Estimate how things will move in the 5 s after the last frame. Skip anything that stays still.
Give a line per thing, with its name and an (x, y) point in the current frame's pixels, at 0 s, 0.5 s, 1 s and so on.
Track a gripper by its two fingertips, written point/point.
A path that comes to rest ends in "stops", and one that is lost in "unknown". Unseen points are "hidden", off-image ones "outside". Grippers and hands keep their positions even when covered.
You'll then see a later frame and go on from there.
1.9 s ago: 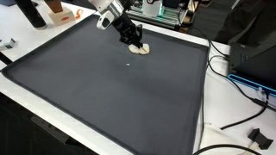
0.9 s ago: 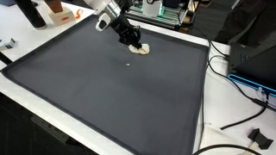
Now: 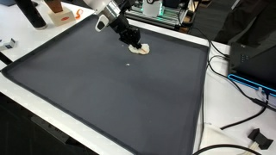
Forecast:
thin wooden stick: (142, 50) (139, 50) (138, 46) (137, 42) (135, 38) (135, 34) (135, 31) (136, 32) (139, 37) (140, 40) (141, 42)
gripper: (139, 48)/(140, 48) (136, 48)/(138, 48) (134, 47)/(135, 47) (133, 41)/(135, 41) (133, 35)/(134, 35) (132, 29)/(134, 29) (133, 26)/(135, 27) (134, 28)/(136, 28) (137, 33)/(139, 34) (138, 36)/(140, 36) (140, 39)/(142, 39)

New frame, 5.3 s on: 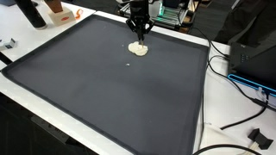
thin wooden stick: (142, 43) (142, 45) (142, 46) (142, 47) (141, 45) (140, 41) (140, 36) (140, 31) (136, 32) (128, 33) (122, 34)
gripper: (140, 40)/(142, 40) (141, 42)/(143, 42) (141, 44)/(143, 45) (140, 45)/(143, 45) (139, 43)/(141, 43) (138, 37)/(140, 37) (138, 30)/(140, 31) (138, 26)/(140, 26) (135, 27)/(137, 28) (127, 29)/(129, 30) (123, 29)/(125, 31)

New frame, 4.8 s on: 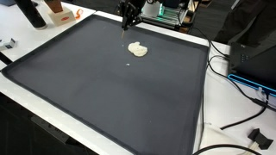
thin wooden stick: (123, 34) (121, 34) (120, 36) (119, 37) (116, 36) (114, 36) (117, 37) (122, 38) (124, 39) (129, 40) (136, 40)
gripper: (124, 29)/(125, 30) (122, 30)/(123, 32) (121, 33)/(122, 35) (120, 35)/(121, 37) (115, 34)/(116, 36) (113, 33)/(114, 35) (117, 35)/(118, 37) (123, 36)/(124, 38) (126, 37)/(127, 39) (131, 37)/(133, 39) (137, 36)/(139, 37)

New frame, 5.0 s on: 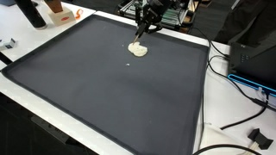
thin wooden stick: (136, 40) (139, 37) (141, 36) (145, 36) (148, 37) (149, 39) (149, 40) (150, 41) (149, 43) (148, 45) (147, 47)
gripper: (137, 36)/(139, 37) (139, 33)/(141, 34) (141, 31)/(143, 32) (143, 31)/(146, 32) (146, 33)/(148, 33) (146, 35)/(148, 35) (146, 37)/(149, 36) (147, 38)/(149, 37) (146, 40)/(148, 39) (145, 42)/(147, 41) (144, 44)/(146, 43)

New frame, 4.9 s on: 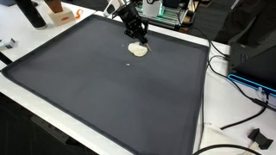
thin wooden stick: (148, 46) (145, 48) (143, 49) (140, 49) (138, 45) (135, 41) (133, 39) (132, 38) (132, 39) (133, 42) (133, 43)
gripper: (145, 44)/(147, 43) (143, 45)/(145, 45) (141, 46)/(143, 45) (137, 47)/(139, 46) (136, 44)/(137, 44) (134, 37)/(135, 38) (130, 33)/(132, 34) (130, 33)/(131, 34) (130, 35)/(132, 36) (131, 38)/(133, 38) (131, 40)/(133, 41)

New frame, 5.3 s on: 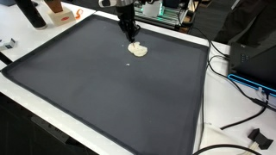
thin wooden stick: (133, 44) (133, 44) (133, 44) (133, 43) (133, 37) (134, 27) (134, 24) (133, 26) (129, 29) (127, 31) (126, 32)
gripper: (131, 41)/(133, 42) (130, 42)/(132, 43) (130, 42)/(132, 43) (131, 40)/(132, 40) (131, 33)/(132, 34) (131, 21)/(133, 22) (132, 18)/(134, 19) (131, 20)/(133, 22) (128, 24)/(129, 26) (126, 25)/(127, 28) (126, 28)/(127, 30)

